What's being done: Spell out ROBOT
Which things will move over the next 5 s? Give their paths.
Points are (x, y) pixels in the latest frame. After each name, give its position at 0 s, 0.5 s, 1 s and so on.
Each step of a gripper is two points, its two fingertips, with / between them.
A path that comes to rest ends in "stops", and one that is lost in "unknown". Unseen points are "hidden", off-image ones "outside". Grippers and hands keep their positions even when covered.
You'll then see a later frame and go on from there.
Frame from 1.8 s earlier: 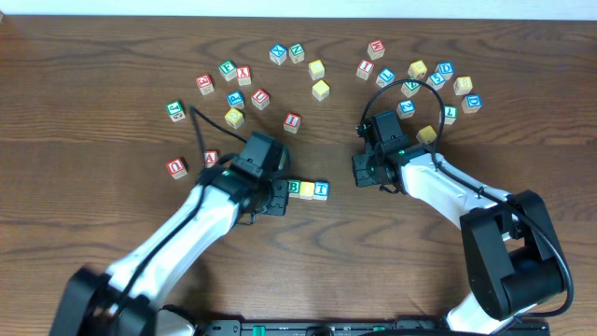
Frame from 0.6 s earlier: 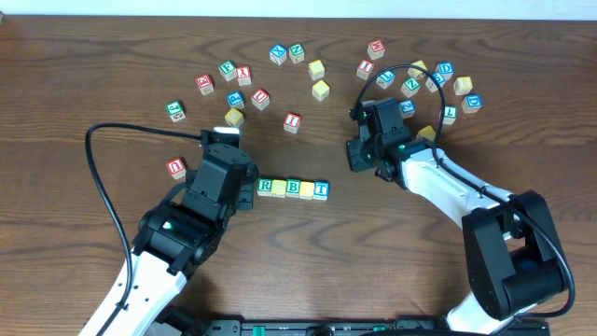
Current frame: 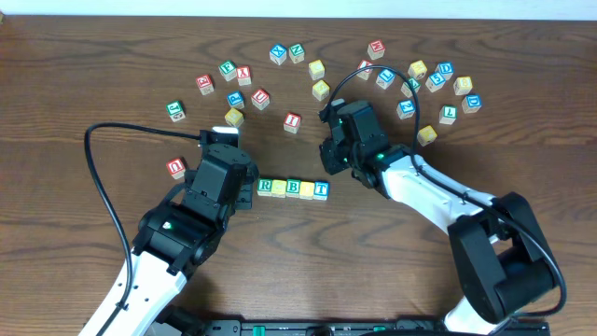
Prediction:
robot's right gripper: (325, 145)/(325, 145) (319, 153)/(319, 153) (307, 161)/(307, 161) (290, 165)/(290, 165) (291, 168)/(291, 168) (287, 175)/(287, 175) (287, 176)/(287, 176) (290, 177)/(290, 177) stops

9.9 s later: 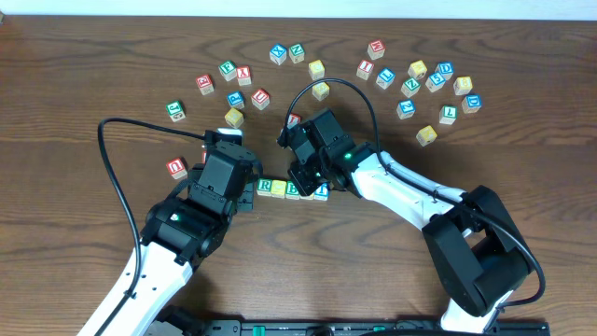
robot's right gripper: (290, 175)/(290, 175) (296, 171)/(296, 171) (322, 166)/(322, 166) (337, 180)/(337, 180) (336, 186)/(336, 186) (338, 192)/(338, 192) (330, 192)/(330, 192) (341, 188)/(341, 188) (337, 162)/(337, 162) (328, 154)/(348, 149) (358, 129)/(400, 122)

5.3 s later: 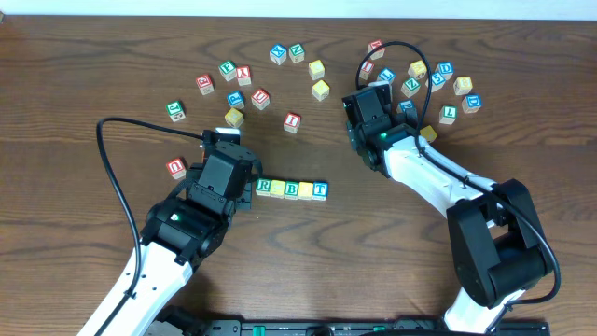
robot's left gripper: (213, 168)/(239, 170) (213, 168)/(239, 170) (212, 170)/(238, 172) (173, 161)/(201, 160) (145, 149)/(175, 147) (164, 179)/(191, 178) (174, 191)/(198, 190) stops
robot's right gripper: (366, 126)/(408, 119) (363, 127)/(405, 120) (354, 131)/(395, 123) (353, 131)/(395, 123) (353, 131)/(395, 123) (353, 131)/(394, 123) (353, 131)/(394, 123) (353, 131)/(394, 123) (353, 131)/(394, 123) (353, 131)/(394, 123) (395, 87)/(444, 88)

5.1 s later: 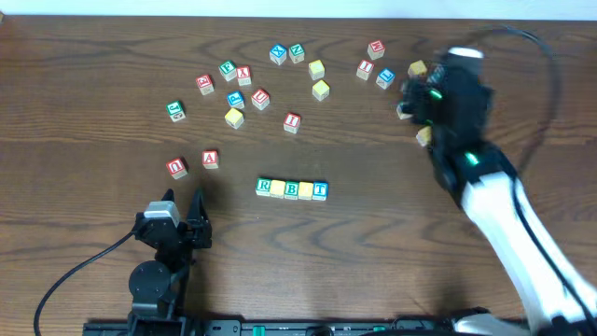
robot's right gripper: (418, 78)/(469, 85) (452, 148)/(500, 162) (445, 170)/(495, 177) (435, 191)/(483, 196) (439, 189)/(488, 194) stops

